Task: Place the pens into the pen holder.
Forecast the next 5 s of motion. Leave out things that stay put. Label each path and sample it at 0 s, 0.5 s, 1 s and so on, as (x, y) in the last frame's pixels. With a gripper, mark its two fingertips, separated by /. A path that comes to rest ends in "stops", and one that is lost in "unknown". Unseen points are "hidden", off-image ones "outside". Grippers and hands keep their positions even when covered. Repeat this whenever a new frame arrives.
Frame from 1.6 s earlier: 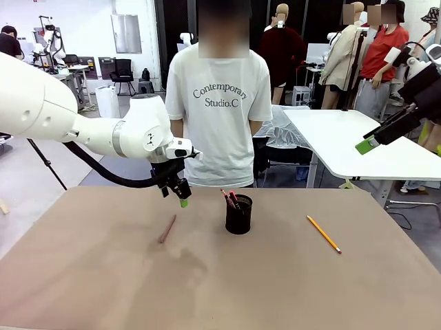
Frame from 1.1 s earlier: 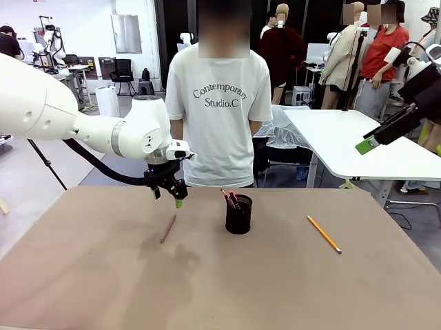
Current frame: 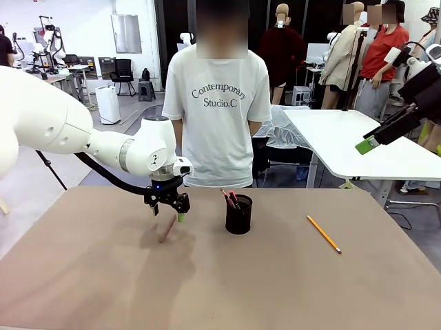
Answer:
dusty pink pen: (167, 229) (167, 229) (167, 229) (167, 229) (165, 228) (176, 221) (187, 188) (196, 143) (192, 140) (189, 149) (195, 151)
robot's left gripper: (180, 221)/(158, 215) (183, 222)/(160, 216) (182, 224)/(159, 218) (177, 225)/(164, 221) (173, 224)/(170, 223) (182, 216)/(179, 215) (192, 180)/(190, 181) (200, 134)/(198, 134) (193, 132)/(192, 131) (194, 143)/(193, 141) (193, 142)/(192, 141)

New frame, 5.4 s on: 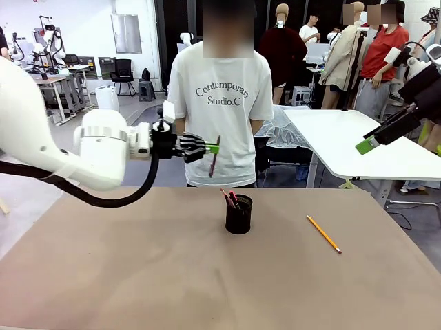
dusty pink pen: (215, 156) (239, 162) (249, 170) (248, 179) (245, 192) (241, 206) stops
robot's left gripper: (217, 149)/(216, 147) (243, 155)/(243, 153) (253, 165)/(253, 163) (252, 171)/(252, 169) (250, 177)/(250, 166) (246, 179)/(246, 162) (238, 172)/(239, 156) (213, 165)/(214, 149) (169, 169)/(170, 154) (142, 167)/(148, 151) (144, 164)/(150, 148)

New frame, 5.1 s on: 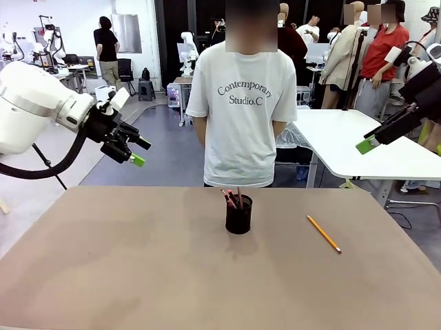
robot's right gripper: (366, 141)/(358, 150) (366, 141)/(358, 150) (366, 141)/(358, 150) (365, 143)/(357, 151) (331, 176)/(322, 186) (330, 199)/(317, 212) (333, 199)/(313, 211) (331, 199)/(312, 211) (324, 214)/(304, 226) (322, 219)/(301, 228) (323, 220)/(302, 227)

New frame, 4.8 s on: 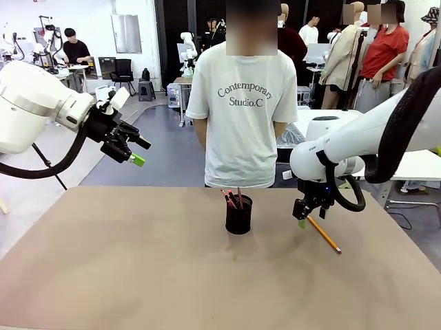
yellow pencil: (324, 234) (324, 234) (324, 234) (324, 234) (324, 234) (316, 223) (308, 211) (300, 194) (296, 161) (292, 156) (291, 155)
robot's right gripper: (323, 219)/(302, 227) (324, 220)/(302, 226) (323, 221)/(302, 226) (322, 220)/(301, 225) (317, 222)/(306, 224) (312, 222)/(311, 223) (300, 215)/(298, 215) (290, 180)/(289, 179) (294, 140)/(293, 140) (291, 132)/(290, 132) (291, 133)/(291, 133)

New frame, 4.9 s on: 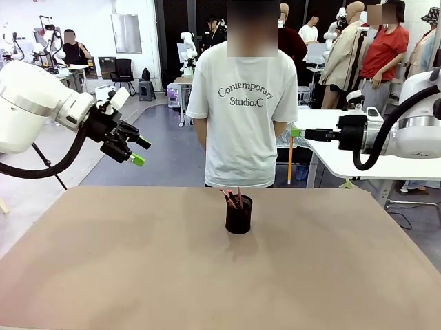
yellow pencil: (291, 155) (291, 155) (271, 154) (254, 158) (245, 168) (245, 173) (243, 196) (243, 201) stops
robot's right gripper: (291, 133)/(291, 133) (291, 133)/(290, 133) (276, 135)/(276, 135) (253, 136)/(253, 136) (244, 150)/(244, 151) (244, 155)/(244, 156) (246, 155)/(245, 157) (251, 150)/(248, 158) (254, 151)/(251, 161) (254, 152)/(251, 162) (268, 156)/(267, 166)

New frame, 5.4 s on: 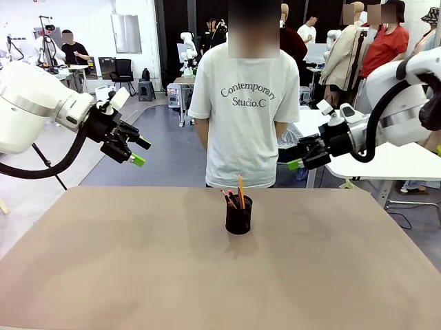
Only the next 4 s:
robot's right gripper: (287, 153)/(289, 166) (307, 150)/(313, 163) (314, 150)/(321, 160) stops

